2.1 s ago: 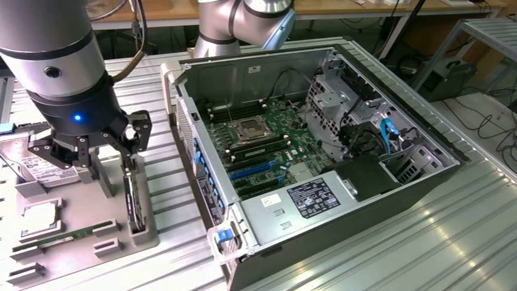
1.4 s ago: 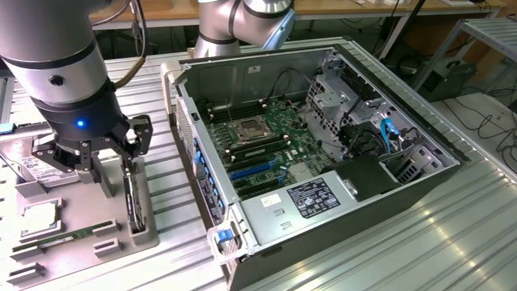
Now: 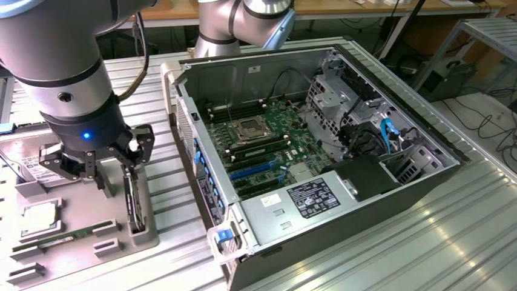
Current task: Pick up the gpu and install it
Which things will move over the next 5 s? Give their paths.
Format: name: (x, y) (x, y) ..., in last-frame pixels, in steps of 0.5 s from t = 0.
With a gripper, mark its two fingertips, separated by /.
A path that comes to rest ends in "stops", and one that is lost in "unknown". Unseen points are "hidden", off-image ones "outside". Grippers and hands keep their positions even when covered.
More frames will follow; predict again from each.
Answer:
gripper: (134, 177)/(104, 185) (134, 179)/(105, 186) (136, 182)/(107, 189) (138, 184)/(110, 192) (141, 187)/(113, 194) (141, 187)/(114, 195) (141, 187)/(114, 195) (142, 187)/(114, 195) (145, 187)/(117, 195) (146, 190)/(119, 198) (146, 191)/(119, 199)

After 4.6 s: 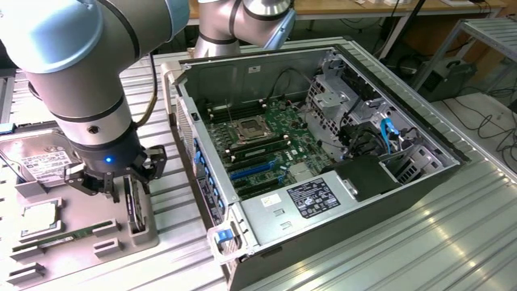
gripper: (146, 191)/(119, 198) (146, 192)/(119, 199) (142, 194)/(123, 199) (142, 195)/(124, 199) (138, 196)/(128, 199) (138, 196)/(128, 199) (138, 194)/(127, 197) (137, 192)/(126, 195) (137, 190)/(126, 193) stops

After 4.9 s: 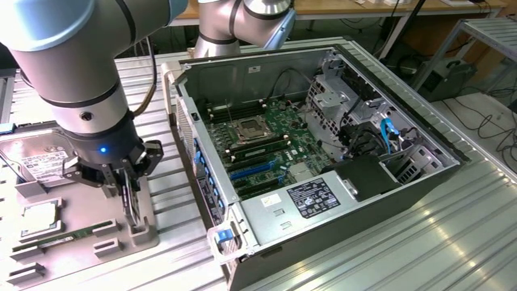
graphics card: (130, 192) (130, 190) (129, 189) (128, 187) (128, 186) (127, 185) (127, 184) (126, 183) (126, 182) stops
gripper: (136, 188)/(125, 191) (135, 186)/(124, 189) (135, 185)/(123, 188) (134, 183)/(123, 186) (134, 182)/(122, 185) (133, 181)/(122, 184) (133, 180)/(121, 183) (133, 179)/(121, 182) stops

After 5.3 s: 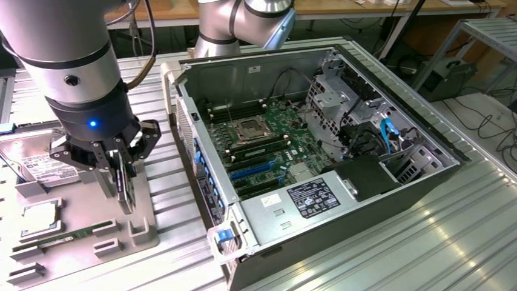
graphics card: (124, 178) (122, 171) (120, 165) (118, 157) (115, 148) (113, 139) (110, 130) (109, 126) (107, 122) (106, 119) (105, 116)
gripper: (131, 174)/(119, 177) (131, 171)/(119, 174) (128, 163)/(115, 166) (126, 155)/(112, 158) (124, 151)/(111, 154) (121, 139)/(107, 141) (119, 128)/(104, 131) (118, 124)/(102, 127) (117, 120)/(101, 123) (116, 117)/(100, 120) (115, 114)/(99, 117)

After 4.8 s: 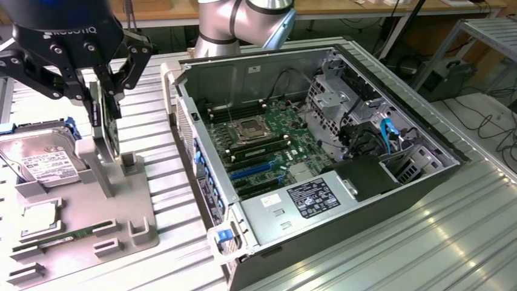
graphics card: (106, 117) (104, 115) (103, 112) (102, 108) (101, 106) (100, 105) (101, 105) (103, 104) (107, 104) (111, 103) (116, 102)
gripper: (115, 115)/(99, 118) (115, 113)/(98, 115) (114, 110)/(97, 112) (113, 106)/(96, 109) (112, 104)/(95, 106) (112, 104)/(95, 106) (113, 104)/(96, 106) (117, 103)/(100, 106) (119, 103)/(102, 105) (122, 102)/(106, 104) (126, 101)/(110, 104)

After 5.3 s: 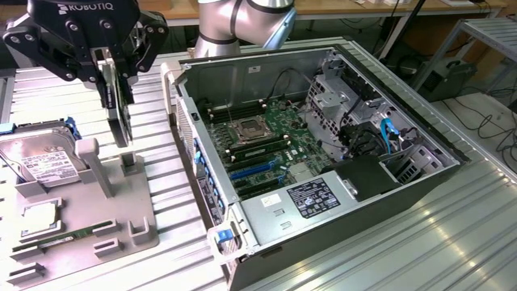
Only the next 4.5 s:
graphics card: (118, 102) (121, 101) (124, 100) (127, 100) (129, 99) (132, 99) (135, 98) (138, 97) (142, 96) (145, 96)
gripper: (128, 101)/(112, 104) (131, 101)/(115, 103) (134, 100)/(118, 103) (136, 100)/(120, 102) (139, 99)/(123, 102) (141, 99)/(125, 101) (144, 99)/(128, 101) (147, 98)/(131, 100) (150, 98)/(134, 100) (152, 97)/(137, 99)

